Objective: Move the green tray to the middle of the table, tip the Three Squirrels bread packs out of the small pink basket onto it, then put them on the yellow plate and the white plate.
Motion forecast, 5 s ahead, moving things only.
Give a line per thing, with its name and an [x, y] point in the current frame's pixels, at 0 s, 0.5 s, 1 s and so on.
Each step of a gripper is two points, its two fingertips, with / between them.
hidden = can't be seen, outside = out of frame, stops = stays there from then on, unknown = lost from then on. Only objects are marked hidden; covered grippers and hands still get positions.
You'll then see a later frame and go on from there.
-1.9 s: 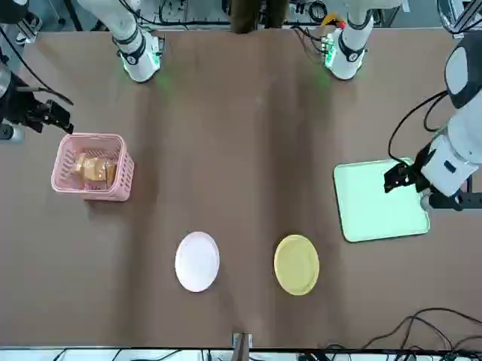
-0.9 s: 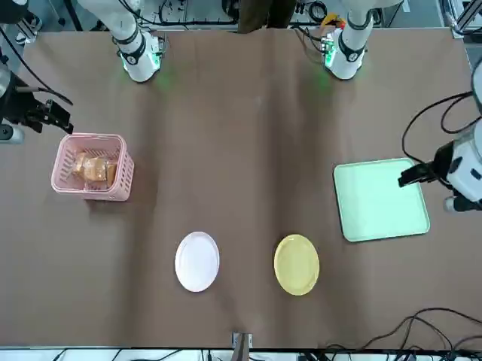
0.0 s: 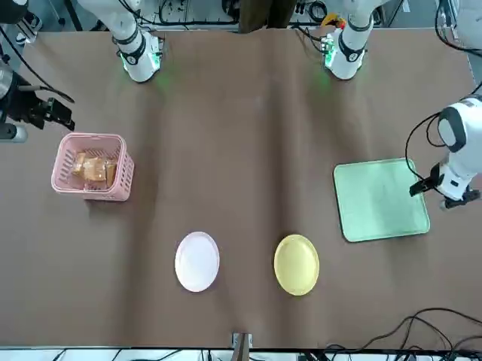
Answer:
green tray: [381, 200] [381, 200] [381, 200] [379, 200] [367, 176] [323, 161] [267, 170] [243, 174] [247, 167] stops
left gripper: [27, 137]/[24, 135] [28, 136]/[25, 134] [28, 136]/[25, 134] [28, 136]/[25, 134] [27, 136]/[24, 134] [27, 136]/[24, 134] [25, 137]/[22, 134] [46, 154]/[34, 153] [95, 168]/[75, 168] [113, 173]/[94, 173] [120, 176]/[103, 177]
right gripper: [427, 199]/[440, 201] [420, 194]/[429, 196] [420, 193]/[424, 195] [419, 193]/[422, 194] [407, 174]/[409, 175] [363, 163]/[366, 164] [307, 169]/[309, 171] [283, 174]/[285, 176] [285, 175]/[288, 176] [292, 187]/[298, 189] [350, 221]/[360, 222]

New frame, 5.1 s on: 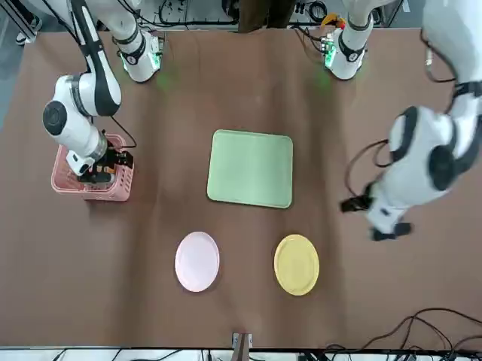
small pink basket: [93, 167] [93, 167] [93, 168] [92, 171] [94, 174] [129, 168] [180, 157] [221, 149] [254, 153] [267, 153] [275, 150]
wrapped bread pack: hidden hidden hidden hidden hidden [123, 175] [170, 162] [202, 156] hidden [219, 180] [219, 181]
left gripper: [120, 177]/[105, 178] [119, 177]/[109, 178] [116, 177]/[113, 177] [114, 179]/[111, 179] [112, 180]/[109, 180] [136, 171]/[133, 172] [174, 157]/[171, 158] [207, 148]/[206, 150] [234, 149]/[233, 150] [248, 151]/[247, 152] [258, 148]/[256, 150]
right gripper: [369, 230]/[380, 232] [419, 229]/[429, 231] [435, 225]/[443, 227] [446, 208]/[452, 210] [441, 177]/[447, 179] [442, 189]/[447, 192] [444, 192]/[449, 194] [446, 192]/[451, 195] [441, 195]/[446, 197] [431, 201]/[436, 203] [419, 202]/[424, 205]

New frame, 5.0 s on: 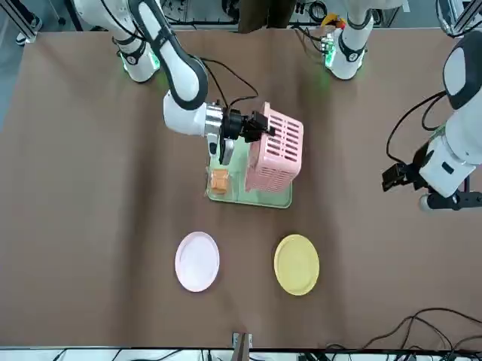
small pink basket: [275, 150] [280, 156] [286, 156] [289, 151] [286, 150] [280, 151] [278, 148] [266, 151] [266, 145] [269, 135] [272, 140]
wrapped bread pack: hidden hidden hidden hidden [255, 182] [254, 182] [253, 181] [246, 181] stops
left gripper: [258, 148]/[256, 150] [262, 153]/[260, 154] [266, 153]/[265, 154] [269, 150]/[267, 151] [265, 149]/[263, 150] [259, 149]/[257, 150] [253, 144]/[252, 146] [238, 148]/[237, 150] [240, 141]/[239, 143] [239, 132]/[238, 134] [240, 138]/[240, 140]
right gripper: [419, 202]/[424, 205] [419, 204]/[424, 207] [416, 206]/[422, 208] [412, 206]/[418, 209] [408, 207]/[413, 209] stops

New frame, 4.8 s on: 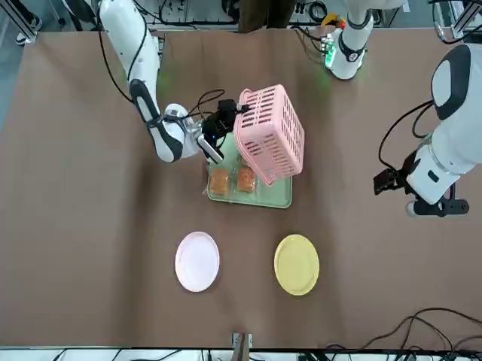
small pink basket: [270, 135] [276, 149] [281, 157] [285, 160] [291, 157] [288, 155] [273, 153] [250, 155] [193, 167] [148, 172] [122, 165]
left gripper: [238, 132]/[237, 134] [244, 147]/[243, 148] [247, 153]/[247, 155] [252, 155]/[251, 157] [259, 153]/[258, 154] [257, 151]/[257, 152] [244, 149]/[243, 150] [223, 149]/[222, 150] [171, 160]/[169, 161] [135, 166]/[133, 167] [124, 164]/[121, 166]
right gripper: [406, 207]/[411, 209] [405, 208]/[410, 210] [403, 208]/[408, 210] [401, 208]/[407, 210] [401, 208]/[406, 210] [386, 208]/[392, 210] [351, 205]/[358, 209] [316, 203]/[326, 207] [285, 197]/[299, 202] [266, 190]/[283, 196] [265, 181]/[282, 187]

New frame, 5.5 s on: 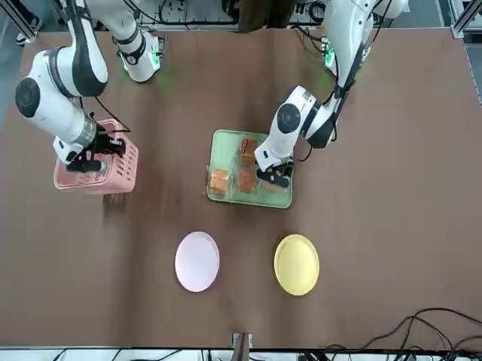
wrapped bread pack: [271, 178] [271, 178] [271, 178] hidden hidden hidden hidden hidden hidden hidden [277, 157]
left gripper: [112, 163]/[109, 164] [119, 167]/[116, 168] [124, 168]/[114, 169] [93, 159]/[81, 160] [52, 147]/[41, 147] [12, 135]/[0, 135] [17, 135]/[1, 135] [19, 139]/[3, 139] stops
right gripper: [264, 172]/[281, 179] [265, 175]/[283, 182] [265, 175]/[282, 183] [265, 175]/[281, 181] [267, 174]/[282, 180] [268, 174]/[282, 178] [267, 162]/[281, 167] [270, 159]/[285, 164] [261, 165]/[277, 169] [249, 173]/[268, 176] [236, 181]/[258, 183]

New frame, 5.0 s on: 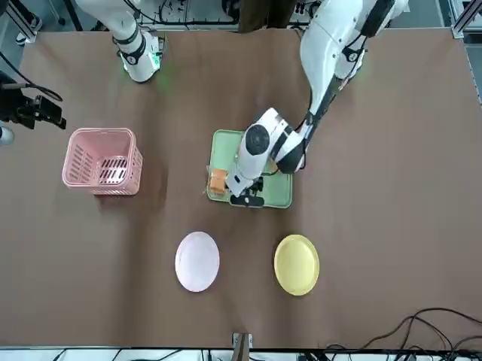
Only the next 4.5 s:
wrapped bread pack: [277, 157] hidden hidden hidden hidden hidden [281, 147] [281, 147] hidden [282, 150]
right gripper: [236, 181]/[258, 183] [236, 182]/[256, 184] [237, 181]/[255, 183] [240, 179]/[256, 181] [249, 180]/[265, 183] [261, 185]/[277, 188] [266, 187]/[283, 191] [270, 190]/[289, 196] [261, 185]/[280, 193] [241, 160]/[259, 168]

